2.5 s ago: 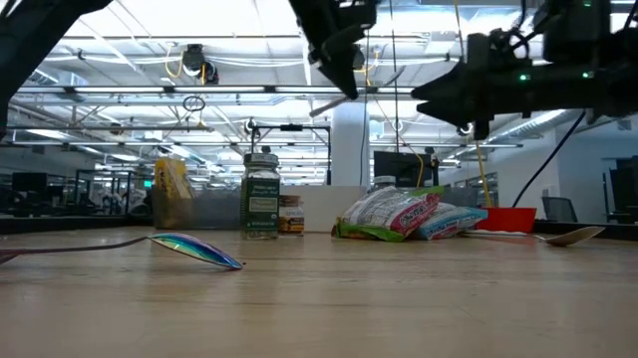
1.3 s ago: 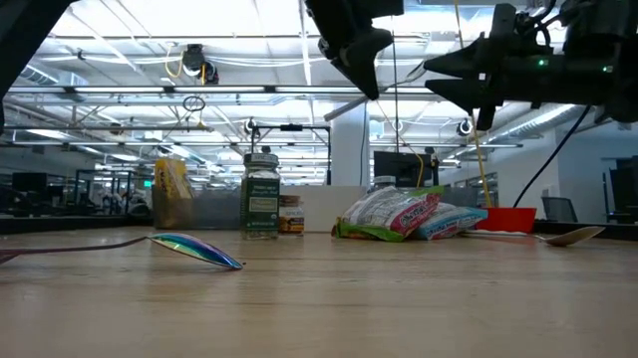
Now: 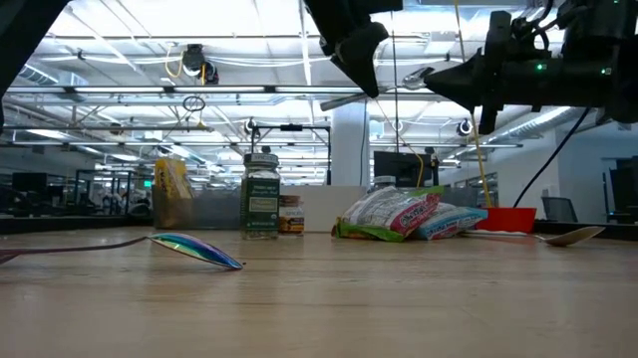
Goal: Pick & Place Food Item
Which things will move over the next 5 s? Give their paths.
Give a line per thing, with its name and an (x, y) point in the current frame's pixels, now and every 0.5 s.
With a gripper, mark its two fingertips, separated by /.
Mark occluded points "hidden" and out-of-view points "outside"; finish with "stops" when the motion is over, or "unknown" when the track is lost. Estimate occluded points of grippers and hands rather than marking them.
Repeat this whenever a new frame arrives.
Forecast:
metal spoon with gray handle: (378, 91) (379, 91) (377, 91) (360, 104) (333, 119) (317, 134) (314, 145) hidden hidden hidden hidden
robot's left gripper: (375, 94)/(376, 94) (376, 94)/(377, 94) (372, 95)/(373, 96) (356, 107)/(356, 108) (322, 126)/(322, 126) (304, 136)/(305, 136) (315, 158)/(315, 158) (314, 191)/(314, 191) (309, 205)/(309, 205) (304, 220)/(304, 220) (304, 220)/(304, 220)
robot's right gripper: (423, 80)/(423, 80) (423, 79)/(423, 79) (423, 73)/(423, 78) (424, 59)/(423, 74) (421, 71)/(421, 85) (418, 87)/(420, 100) stops

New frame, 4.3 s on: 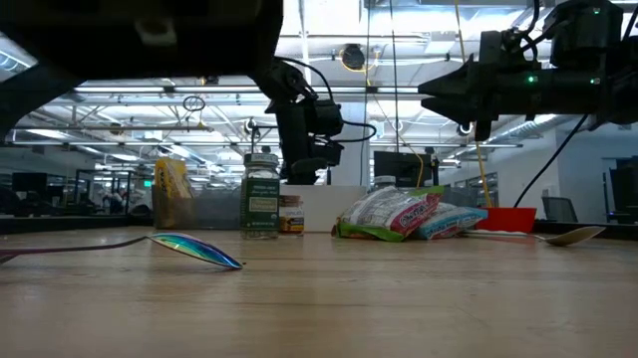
robot's left gripper: (305, 214)/(305, 214) (304, 220)/(304, 220) (304, 220)/(305, 220) (307, 172)/(309, 172) (308, 66)/(308, 61) (282, 74)/(282, 67) (266, 59)/(267, 52) (266, 47)/(267, 39) (269, 45)/(270, 38) (264, 23)/(265, 16) (270, 56)/(272, 51)
robot's right gripper: (417, 91)/(420, 103) (417, 91)/(420, 103) (417, 92)/(420, 104) (417, 95)/(420, 106) (417, 99)/(420, 110) (417, 104)/(420, 114) (416, 106)/(420, 117) (416, 106)/(420, 116) (416, 117)/(420, 125) (416, 101)/(419, 114) (422, 81)/(420, 100)

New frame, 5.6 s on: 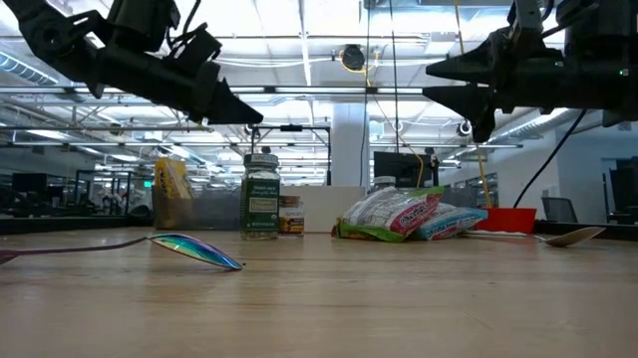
robot's left gripper: (262, 119)/(264, 118) (261, 126)/(263, 121) (261, 120)/(261, 110) (247, 136)/(248, 127) (243, 159)/(245, 154) (241, 178)/(244, 172) (243, 186)/(246, 180) (240, 197)/(247, 191) (253, 205)/(260, 199) (253, 233)/(263, 233) (257, 235)/(269, 237)
robot's right gripper: (425, 72)/(422, 90) (420, 50)/(416, 69) (410, 45)/(406, 64) (408, 49)/(406, 66) stops

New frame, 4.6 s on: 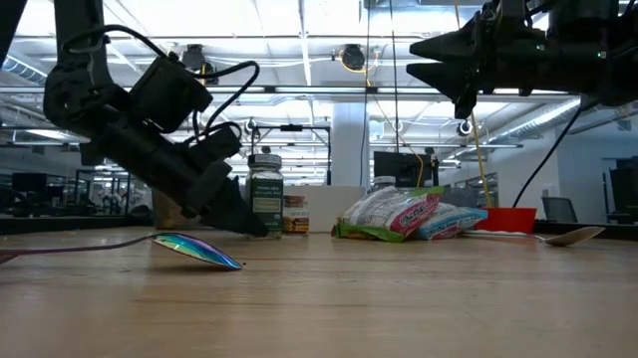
green-label spice jar: (264, 197) (264, 197) (264, 197) (263, 197) (267, 163) (253, 116) (264, 100) (265, 91) (264, 84) (271, 89) (284, 100)
robot's left gripper: (256, 234)/(267, 233) (257, 234)/(269, 237) (257, 228)/(271, 232) (262, 228)/(269, 229) (268, 195)/(272, 193) (259, 154)/(256, 146) (260, 134)/(254, 128) (252, 134)/(245, 126) (263, 111)/(257, 102) (258, 131)/(250, 122) (273, 132)/(265, 124)
robot's right gripper: (408, 51)/(406, 68) (408, 52)/(405, 69) (408, 53)/(405, 70) (408, 53)/(405, 70) (408, 53)/(405, 70) outside/(374, 19) (281, 49)/(286, 64) (277, 36)/(282, 58) (274, 41)/(279, 66) (275, 48)/(278, 74) (289, 74)/(290, 97)

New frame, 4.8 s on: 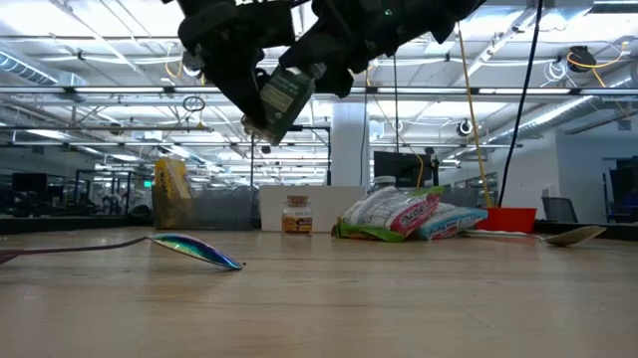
green-label spice jar: (284, 99) (285, 100) (285, 100) (287, 102) (291, 111) (320, 115) (352, 117) (393, 110) (411, 124) (415, 153) (419, 181)
robot's left gripper: (271, 132)/(263, 124) (270, 133)/(262, 125) (270, 133)/(262, 125) (270, 133)/(262, 124) (255, 141)/(242, 134) (244, 132)/(231, 125) (228, 155)/(216, 145) (238, 91)/(224, 71) (242, 113)/(236, 100) stops
robot's right gripper: (280, 62)/(283, 87) (289, 75)/(290, 97) (287, 75)/(288, 93) (289, 80)/(290, 96) (294, 91)/(296, 104) (312, 109)/(314, 119) (350, 99)/(355, 104) (392, 83)/(399, 89) (410, 123)/(417, 125) (412, 154)/(417, 153) (413, 169)/(419, 167)

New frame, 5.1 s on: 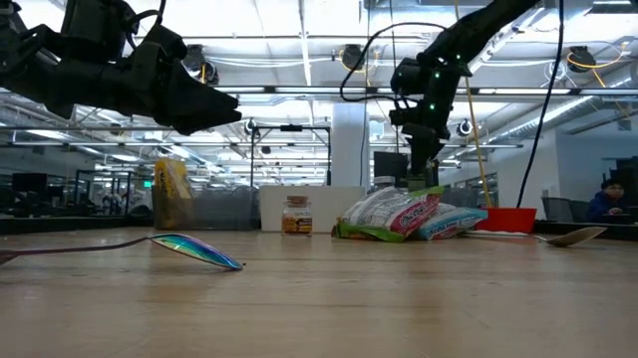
green-label spice jar: (421, 187) (410, 196) (411, 202) hidden hidden hidden hidden hidden hidden hidden (415, 203)
robot's right gripper: (414, 173)/(420, 171) (406, 180)/(411, 179) (409, 186)/(415, 185) (409, 191)/(415, 190) (406, 192)/(412, 192) (407, 191)/(413, 192) (407, 192)/(413, 192) (407, 199)/(413, 199) (411, 202)/(418, 200) (410, 200)/(417, 198) (407, 178)/(414, 176)

